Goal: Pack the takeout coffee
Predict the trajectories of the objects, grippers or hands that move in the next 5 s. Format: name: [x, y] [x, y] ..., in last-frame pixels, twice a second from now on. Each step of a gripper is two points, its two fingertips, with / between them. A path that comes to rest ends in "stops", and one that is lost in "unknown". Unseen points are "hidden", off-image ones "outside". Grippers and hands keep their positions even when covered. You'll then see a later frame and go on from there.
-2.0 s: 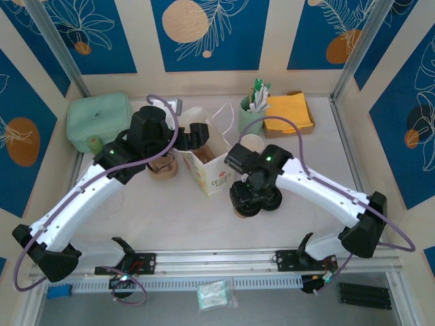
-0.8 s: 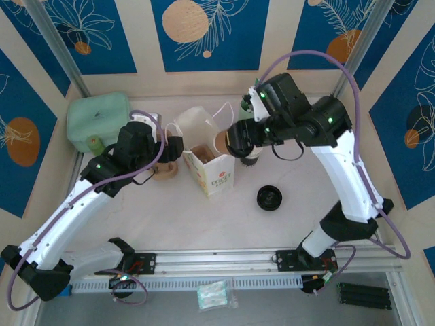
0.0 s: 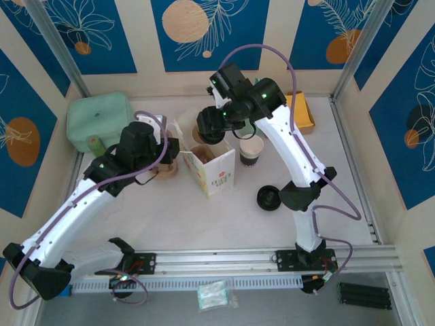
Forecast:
brown coffee cup with black lid: [208, 132] [207, 138] [206, 142] [206, 145] [206, 148] [206, 152] [206, 156] stops
robot's right gripper: [204, 127]/[222, 124] [199, 135]/[216, 130] [198, 141]/[215, 134] [197, 145]/[213, 136] [198, 146]/[214, 137] [198, 150]/[214, 142] [199, 154]/[214, 146] [201, 160]/[215, 152] [204, 167]/[218, 159] stops

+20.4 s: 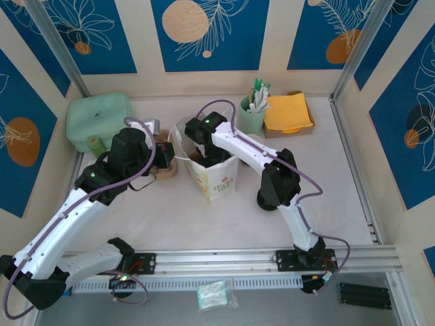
robot's right gripper: [213, 179]/[225, 172] [212, 179]/[226, 172] [210, 180]/[227, 171] [208, 180]/[228, 169] [207, 178]/[227, 166] [204, 171]/[225, 160] [201, 166]/[223, 154] [202, 165]/[223, 153] [203, 169]/[224, 157] [202, 165]/[222, 155] [201, 162]/[221, 152]

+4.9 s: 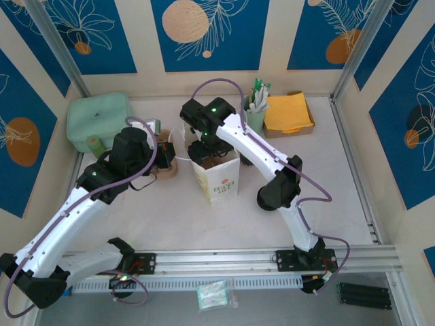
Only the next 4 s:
robot's left gripper: [172, 146]/[173, 146] [173, 147]/[173, 147] [173, 147]/[173, 146] [172, 145]/[173, 145] [169, 142]/[175, 142] [166, 136]/[176, 135] [161, 127]/[178, 126] [163, 113]/[189, 113] [178, 99]/[204, 100]
robot's right gripper: [201, 163]/[222, 153] [201, 158]/[222, 148] [199, 156]/[220, 145] [197, 157]/[218, 147] [199, 159]/[220, 148] [202, 153]/[225, 143] [215, 142]/[238, 134] [252, 113]/[272, 118] [275, 103]/[286, 112]

